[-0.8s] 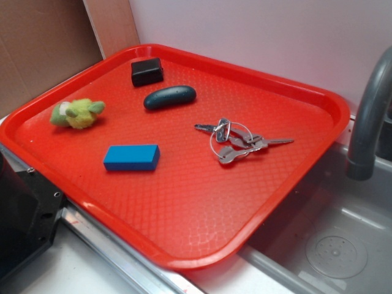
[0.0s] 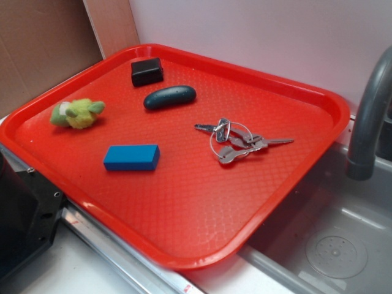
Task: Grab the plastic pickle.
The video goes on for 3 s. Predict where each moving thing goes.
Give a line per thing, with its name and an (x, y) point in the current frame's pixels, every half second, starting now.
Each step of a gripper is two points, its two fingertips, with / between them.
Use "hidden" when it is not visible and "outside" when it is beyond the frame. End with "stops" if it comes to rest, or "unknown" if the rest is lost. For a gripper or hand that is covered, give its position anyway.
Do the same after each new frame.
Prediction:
robot's right gripper: outside (154, 10)/(176, 28) (160, 56)/(166, 80) (153, 84)/(160, 108) (153, 96)/(161, 117) (152, 101)/(158, 117) (141, 65)/(151, 76)

